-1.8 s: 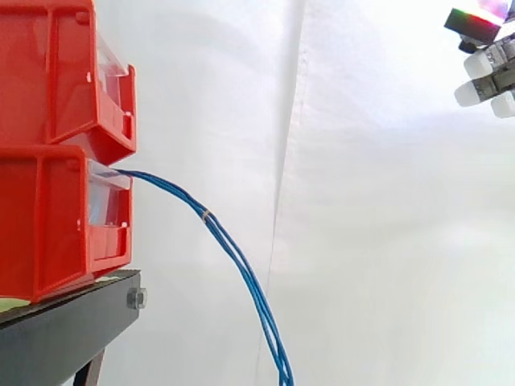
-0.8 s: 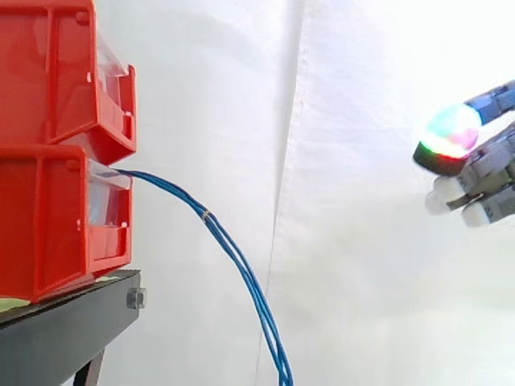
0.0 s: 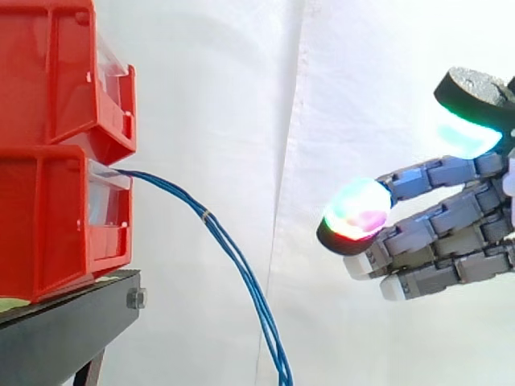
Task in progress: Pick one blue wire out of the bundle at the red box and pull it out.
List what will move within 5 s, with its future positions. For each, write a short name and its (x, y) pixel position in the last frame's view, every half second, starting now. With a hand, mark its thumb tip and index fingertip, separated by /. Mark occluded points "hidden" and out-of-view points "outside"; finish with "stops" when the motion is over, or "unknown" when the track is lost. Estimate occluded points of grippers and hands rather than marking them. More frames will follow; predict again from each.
blue wire: (235, 249) (235, 249) (235, 249) (235, 249) (243, 244) (247, 242) (257, 236) (266, 229) (270, 226) (270, 224) (277, 223)
blue wire: (233, 252) (233, 252) (233, 252) (233, 252) (241, 248) (245, 244) (254, 238) (263, 232) (268, 228) (269, 226) (275, 224)
blue wire: (230, 253) (230, 253) (230, 253) (230, 253) (238, 249) (242, 247) (251, 240) (260, 233) (265, 229) (267, 227) (274, 225)
five-fingered robot hand: (437, 125)/(336, 199) (356, 179)/(278, 242) (296, 199)/(219, 256) (262, 207)/(179, 266) (245, 187)/(173, 239) (241, 183)/(172, 230) (236, 178)/(177, 220) (231, 173)/(182, 210) (228, 172)/(190, 202) (226, 172)/(198, 197) (234, 173)/(207, 197)

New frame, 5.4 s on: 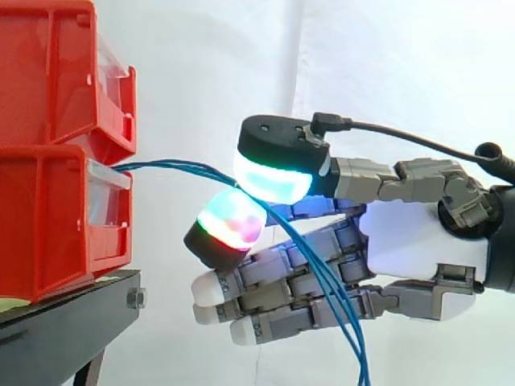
blue wire: (283, 222) (304, 211) (304, 212) (305, 211) (307, 209) (308, 208) (310, 206) (311, 205) (312, 204) (315, 202) (322, 200)
blue wire: (282, 223) (303, 213) (302, 213) (302, 214) (303, 213) (304, 211) (305, 209) (306, 208) (307, 207) (311, 208) (314, 213)
blue wire: (281, 224) (301, 214) (300, 215) (299, 215) (299, 215) (300, 215) (301, 215) (301, 215) (301, 215) (305, 216) (315, 209)
five-fingered robot hand: (242, 175)/(217, 198) (260, 169)/(238, 188) (267, 175)/(244, 190) (268, 177)/(247, 190) (269, 176)/(249, 188) (269, 176)/(252, 186) (269, 174)/(253, 185) (269, 174)/(254, 184) (269, 173)/(254, 183) (271, 173)/(256, 182) (274, 174)/(257, 181)

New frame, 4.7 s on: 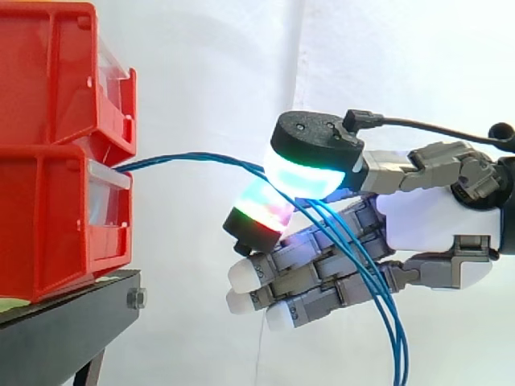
blue wire: (317, 202) (326, 199) (298, 218) (297, 217) (301, 213) (315, 198) (329, 183) (339, 175) (343, 175) (336, 176) (333, 179)
blue wire: (311, 209) (315, 216) (295, 220) (294, 220) (298, 216) (312, 201) (326, 187) (336, 178) (340, 178) (333, 179) (330, 181)
blue wire: (307, 215) (320, 205) (291, 223) (290, 223) (294, 219) (308, 205) (322, 191) (332, 182) (334, 180) (329, 178) (326, 179)
five-fingered robot hand: (272, 172)/(255, 182) (275, 175)/(258, 181) (269, 154)/(238, 199) (266, 162)/(239, 202) (265, 166)/(240, 197) (268, 152)/(238, 178) (272, 139)/(237, 159) (274, 130)/(237, 147) (274, 128)/(240, 146) (272, 132)/(242, 147) (274, 137)/(237, 150)

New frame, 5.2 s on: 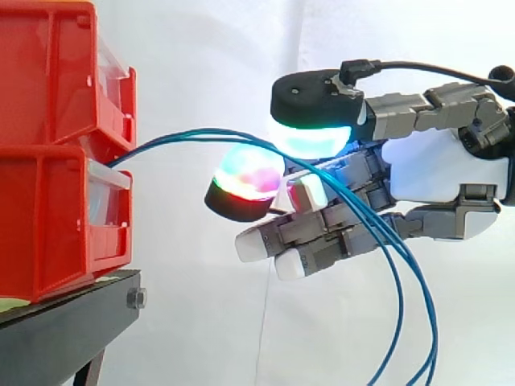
blue wire: (335, 181) (325, 179) (332, 183) (340, 164) (356, 159) (360, 169) (352, 172) (345, 175) (344, 176) (346, 173) (349, 166)
blue wire: (332, 183) (323, 182) (329, 184) (333, 174) (346, 166) (357, 170) (349, 174) (350, 175) (355, 176) (347, 179) (341, 174)
blue wire: (327, 180) (319, 181) (323, 182) (332, 171) (348, 162) (339, 165) (336, 169) (342, 171) (350, 174) (340, 179) (296, 202)
five-fingered robot hand: (276, 139)/(233, 151) (284, 145)/(230, 152) (276, 143)/(233, 150) (287, 117)/(238, 141) (274, 105)/(253, 138) (276, 121)/(243, 143) (276, 124)/(242, 143) (273, 128)/(237, 146) (275, 131)/(239, 147) (277, 134)/(242, 147) (280, 121)/(245, 144)

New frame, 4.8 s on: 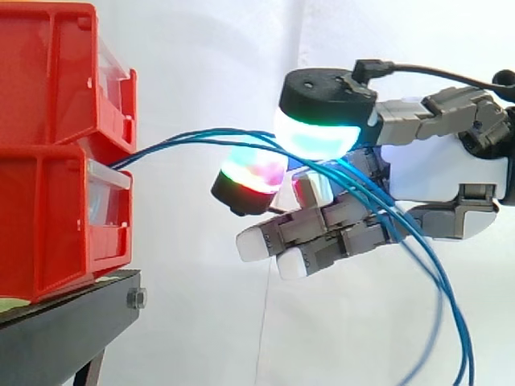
blue wire: (352, 170) (344, 159) (339, 166) (340, 165) (350, 156) (357, 152) (364, 149) (366, 149) (364, 150) (331, 150) (325, 142)
blue wire: (346, 179) (334, 166) (340, 172) (336, 177) (315, 182) (296, 191) (276, 199) (265, 205) (259, 210) (229, 240) (233, 236)
blue wire: (336, 180) (235, 234) (229, 239) (226, 242) stops
five-fingered robot hand: (282, 136)/(242, 147) (278, 98)/(249, 139) (278, 121)/(247, 142) (283, 134)/(246, 142) (288, 128)/(250, 139) (283, 117)/(256, 136) (278, 106)/(262, 134) (275, 102)/(262, 133) (273, 102)/(258, 134) (276, 108)/(269, 130) (276, 105)/(267, 126)

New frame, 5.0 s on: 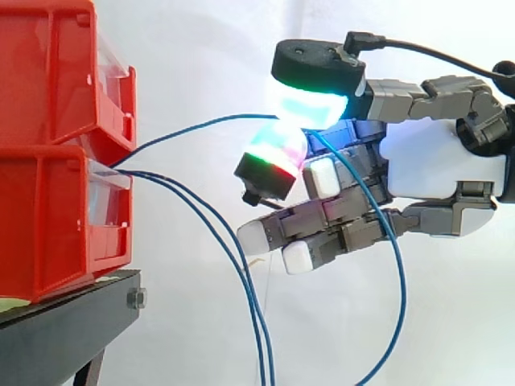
blue wire: (325, 142) (342, 152) (336, 154) (328, 154) (324, 152) (331, 159) (359, 161) (399, 137) (405, 136) stops
five-fingered robot hand: (276, 105)/(267, 126) (271, 88)/(253, 132) (271, 86)/(247, 134) (271, 93)/(249, 133) (271, 109)/(260, 127) (274, 114)/(261, 133) (318, 130)/(302, 148) (369, 112)/(356, 129) stops

